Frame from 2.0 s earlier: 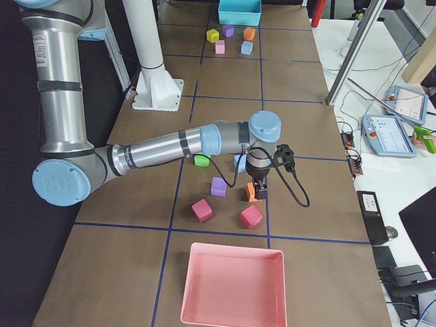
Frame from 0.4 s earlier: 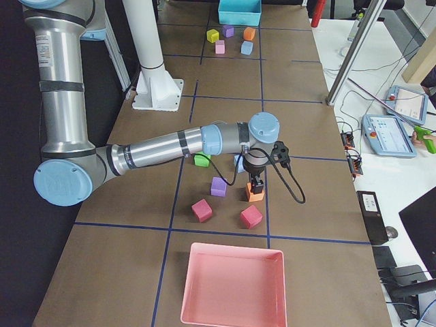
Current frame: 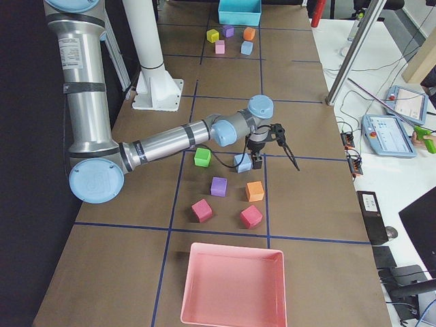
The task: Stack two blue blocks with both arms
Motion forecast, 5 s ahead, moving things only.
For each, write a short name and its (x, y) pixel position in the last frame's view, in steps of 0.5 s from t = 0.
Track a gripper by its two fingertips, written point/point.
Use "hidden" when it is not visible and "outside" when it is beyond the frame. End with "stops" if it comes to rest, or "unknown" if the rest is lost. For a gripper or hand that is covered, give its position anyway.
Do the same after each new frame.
light blue block: (243, 163) (243, 163) (243, 163) (243, 161) (245, 152) (247, 139) (249, 111) (249, 97) (248, 96) stops
robot's right gripper: (250, 151)/(254, 169) (247, 144)/(251, 159) (243, 149)/(250, 163) (240, 154)/(247, 168) (239, 157)/(245, 169) (245, 131)/(249, 140) (249, 99)/(249, 107) (248, 93)/(246, 99) (245, 93)/(244, 99) (245, 85)/(245, 95) (245, 74)/(245, 87)

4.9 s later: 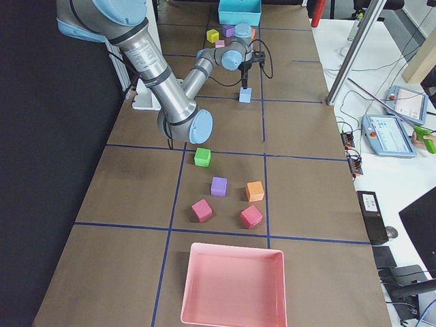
robot's left gripper: outside/(240, 1) (246, 13)/(242, 16) (248, 29)/(243, 35) (248, 37)/(242, 44) (249, 40)/(244, 48) (250, 42)/(244, 49) (249, 45)/(244, 52) (247, 48)/(244, 53) (250, 50)/(248, 54) (247, 66)/(246, 71) (246, 82)/(246, 88)
robot's right gripper: (245, 76)/(245, 88) (248, 77)/(247, 92) (251, 95)/(251, 112) (250, 100)/(251, 117) (250, 101)/(251, 117) (250, 101)/(251, 118) (250, 101)/(251, 118) (250, 101)/(251, 118) (249, 104)/(250, 120) (249, 118)/(251, 135) (248, 124)/(251, 141)

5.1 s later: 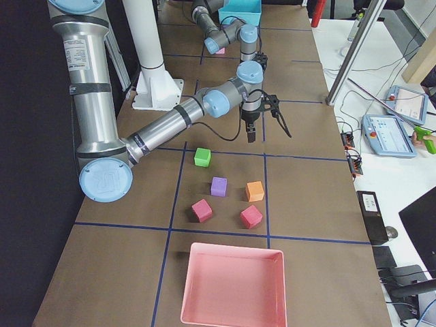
robot's left gripper: (245, 84)/(245, 89) (244, 86)/(244, 92) (246, 85)/(245, 92) (246, 86)/(246, 92) (246, 85)/(245, 93) (248, 82)/(246, 93) (253, 69)/(252, 79) (255, 46)/(253, 54) (255, 17)/(250, 24) outside/(248, 1) outside
robot's right gripper: (249, 124)/(251, 141) (249, 125)/(251, 142) (248, 125)/(251, 142) (248, 125)/(250, 142) (248, 125)/(250, 142) (248, 126)/(251, 143) (249, 126)/(251, 143) (251, 129)/(254, 147) (258, 151)/(262, 171) (255, 176)/(260, 198) (251, 185)/(256, 208)

